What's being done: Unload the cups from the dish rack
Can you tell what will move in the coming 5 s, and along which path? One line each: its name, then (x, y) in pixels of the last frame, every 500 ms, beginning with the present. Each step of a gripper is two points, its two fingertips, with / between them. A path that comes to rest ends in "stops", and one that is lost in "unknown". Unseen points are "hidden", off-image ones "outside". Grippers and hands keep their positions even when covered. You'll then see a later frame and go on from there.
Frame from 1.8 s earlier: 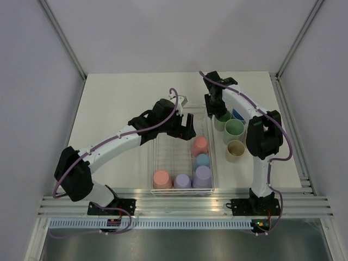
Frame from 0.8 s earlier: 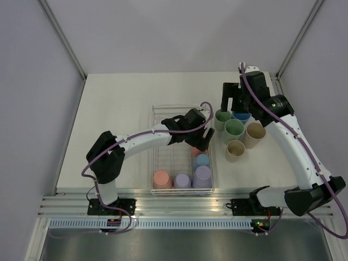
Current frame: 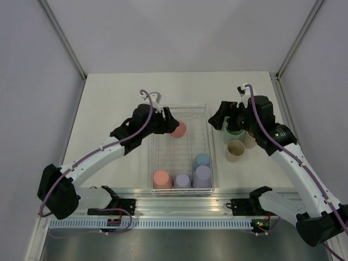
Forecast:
small pink cup: (177, 128) (181, 131) (185, 125) (191, 125) (230, 112) (268, 113) (262, 118) (259, 117) stops
robot's left gripper: (167, 124)/(179, 124) (175, 129)/(179, 124) (183, 126)/(183, 121) (185, 128)/(183, 121) (178, 125)/(183, 119) (166, 140)/(182, 143) (165, 148)/(181, 155) (179, 140)/(195, 147) (195, 144)/(209, 154) (199, 155)/(210, 167) (199, 153)/(208, 162)
robot's right gripper: (209, 120)/(226, 120) (195, 129)/(203, 128) (186, 132)/(190, 131) (189, 130)/(189, 129) (240, 99)/(241, 99) (263, 111)/(264, 111) (253, 119)/(254, 119) (250, 114)/(259, 119) (254, 95)/(271, 105) (252, 97)/(270, 106) (249, 100)/(267, 109)

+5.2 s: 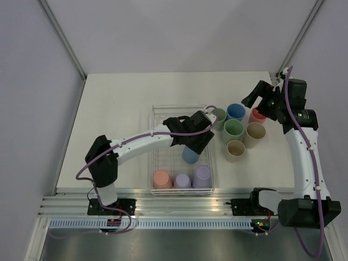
light blue cup: (191, 154) (180, 133) (183, 128) (184, 127) (195, 125) (223, 140) (225, 144) (223, 145) stops
small beige cup: (235, 151) (235, 151) (235, 151) (235, 151) (235, 151) (235, 151) (241, 153) stops
robot's left gripper: (191, 141)/(202, 150) (172, 124)/(180, 123) (179, 120)/(181, 117) (183, 121)/(183, 117) (178, 123)/(178, 117) (168, 125)/(176, 121) (172, 131)/(185, 134) (173, 148)/(187, 157) (188, 160)/(195, 174) (199, 162)/(208, 177) (205, 170)/(210, 180)
robot's right gripper: (243, 101)/(260, 110) (208, 119)/(216, 124) (189, 132)/(195, 134) (185, 131)/(185, 131) (193, 129)/(193, 129) (217, 142)/(218, 142) (219, 147)/(219, 147) (212, 141)/(221, 140) (208, 117)/(228, 116) (221, 112)/(244, 114) (224, 115)/(246, 117)

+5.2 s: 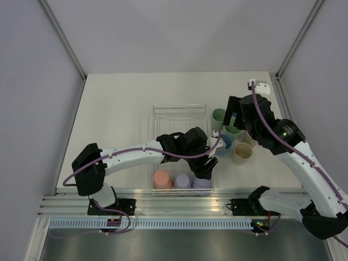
large purple cup: (202, 179) (186, 153) (177, 134) (181, 134) (183, 133) (190, 133) (203, 130) hidden hidden (266, 153) (263, 153)
robot's left gripper: (204, 167)/(210, 178) (187, 137)/(199, 146) (162, 126)/(171, 125) (173, 129)/(175, 125) (174, 128)/(174, 124) (185, 131)/(184, 127) (189, 131)/(185, 125) (179, 127)/(187, 124) (178, 146)/(191, 153) (180, 156)/(191, 169) (183, 167)/(192, 182)
robot's right gripper: (226, 114)/(249, 118) (226, 119)/(247, 122) (200, 136)/(212, 136) (192, 141)/(198, 138) (196, 139)/(205, 133) (191, 143)/(195, 140) (195, 138)/(196, 138) (252, 113)/(253, 113) (278, 141)/(279, 142) (258, 148)/(259, 149) (256, 148)/(258, 150)

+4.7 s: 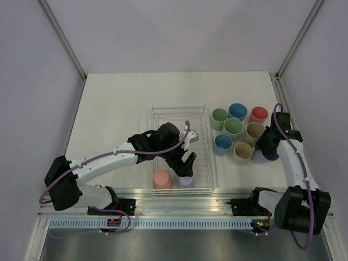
small purple cup: (185, 181) (185, 181) hidden (185, 181) (184, 181) (183, 181) (179, 171) (173, 159) (171, 160) stops
robot's left gripper: (182, 161)/(192, 174) (184, 168)/(193, 183) (180, 172)/(190, 188) (184, 168)/(193, 184) (182, 168)/(192, 183) (181, 173)/(190, 186) (181, 164)/(191, 176) (177, 134)/(177, 134) (171, 138)/(186, 144) (167, 152)/(181, 160) (167, 156)/(179, 164)
robot's right gripper: (257, 149)/(258, 150) (254, 147)/(260, 151) (253, 138)/(267, 147) (253, 135)/(267, 144) (252, 135)/(265, 144) (251, 134)/(265, 144) (251, 133)/(265, 143) (247, 125)/(260, 133) (243, 125)/(258, 134) stops

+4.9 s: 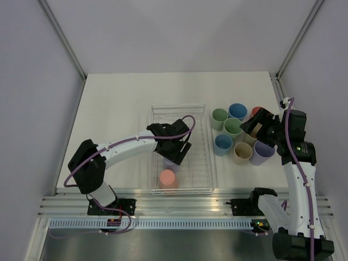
small purple cup: (171, 164) (170, 158) (179, 133) (188, 131) (192, 135) (196, 137) (200, 137) hidden (283, 131) (279, 134) (274, 137)
robot's left gripper: (167, 156)/(179, 164) (165, 149)/(179, 156) (176, 129)/(183, 128) (189, 127)/(187, 124) (194, 132)/(193, 128) (200, 136)/(200, 132) (199, 132)/(198, 126) (175, 123)/(184, 120) (163, 145)/(178, 147) (167, 154)/(181, 160) (168, 158)/(182, 166)
robot's right gripper: (242, 125)/(257, 134) (240, 125)/(255, 133) (217, 129)/(225, 130) (210, 137)/(215, 136) (203, 140)/(208, 137) (198, 140)/(199, 139) (199, 138)/(199, 138) (251, 114)/(252, 115) (286, 124)/(287, 124) (268, 133)/(269, 133) (265, 133)/(267, 135)

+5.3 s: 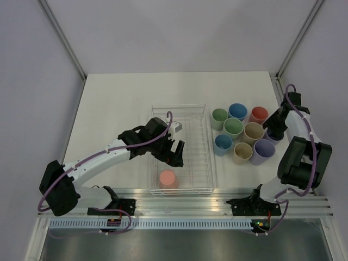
large pink cup: (169, 180) (169, 180) (169, 180) (169, 180) (167, 176) (170, 144) (178, 120) (185, 122) (188, 126) (188, 125) (208, 108)
robot's left gripper: (168, 157)/(182, 165) (166, 160)/(181, 169) (163, 165)/(179, 176) (162, 170)/(178, 183) (161, 172)/(174, 181) (165, 137)/(180, 141) (174, 119)/(179, 116) (183, 121)/(182, 117) (185, 125)/(184, 121) (187, 124)/(185, 121) (176, 126)/(175, 119)
robot's right gripper: (264, 130)/(270, 135) (270, 107)/(283, 119) (259, 108)/(275, 121) (253, 111)/(269, 122) (252, 111)/(268, 122) (237, 106)/(252, 113) (204, 126)/(211, 124) (198, 130)/(205, 127) (194, 133)/(199, 127) (189, 132)/(190, 132) (197, 122)/(198, 122)

